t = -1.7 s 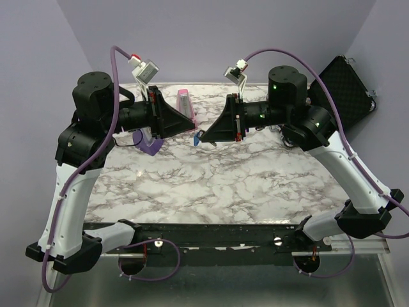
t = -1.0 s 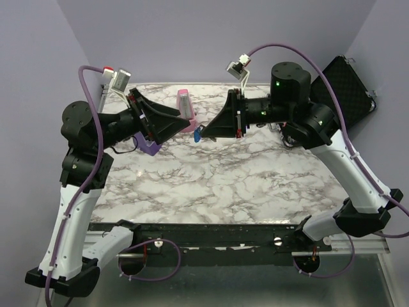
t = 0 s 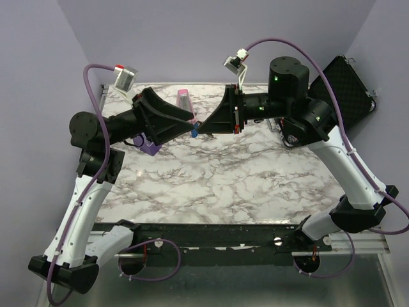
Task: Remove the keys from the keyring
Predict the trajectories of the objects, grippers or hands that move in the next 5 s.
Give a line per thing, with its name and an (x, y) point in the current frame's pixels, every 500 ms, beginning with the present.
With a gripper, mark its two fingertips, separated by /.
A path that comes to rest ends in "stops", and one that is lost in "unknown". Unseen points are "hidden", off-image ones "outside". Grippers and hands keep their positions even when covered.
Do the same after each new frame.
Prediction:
blue key tag with ring: (195, 130) (193, 134) (193, 133) (194, 140) (195, 149) (196, 156) (195, 163) (191, 172) (190, 170) (187, 165) (183, 160)
small metal key: (206, 132) (206, 131) (206, 130) (208, 137) (211, 146) (213, 155) (217, 154) (221, 145) (221, 139) hidden hidden
robot's left gripper: (193, 114)/(193, 124) (198, 122)/(198, 125) (197, 120)/(197, 120) (198, 128)/(198, 128) (201, 140)/(201, 140) (203, 151)/(203, 151) (204, 156)/(204, 156) (199, 167)/(199, 167) (199, 160)/(199, 160) (190, 144)/(190, 144) (184, 146)/(184, 146)
robot's right gripper: (198, 130)/(198, 130) (198, 129)/(198, 129) (198, 128)/(198, 128) (200, 134)/(200, 134) (205, 145)/(205, 145) (208, 154)/(208, 154) (210, 154)/(210, 154) (220, 147)/(220, 147) (222, 133)/(222, 133) (230, 123)/(230, 123) (231, 146)/(231, 146)

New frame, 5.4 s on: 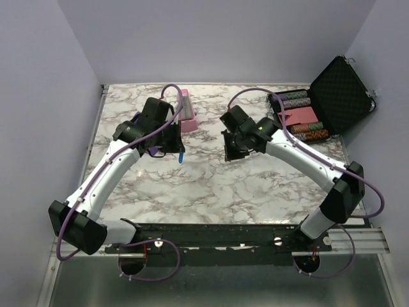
blue key tag with ring: (181, 157) (182, 157) (182, 157) (180, 166) (184, 171) stops
robot's left gripper: (185, 151)/(185, 151) (187, 151)/(187, 151) (187, 151)/(187, 151) (185, 153)/(187, 153) (175, 151)/(193, 151) (168, 141)/(189, 143) (157, 139)/(179, 142) (145, 148)/(167, 148) (144, 147)/(164, 146) (146, 138)/(167, 138) (141, 135)/(162, 136)
robot's right gripper: (227, 158)/(227, 158) (230, 156)/(230, 156) (223, 154)/(236, 153) (224, 144)/(240, 144) (226, 143)/(242, 143) (222, 129)/(243, 130) (232, 122)/(251, 121) (241, 123)/(260, 125) (247, 131)/(265, 135) (247, 134)/(264, 138) (247, 137)/(263, 142)

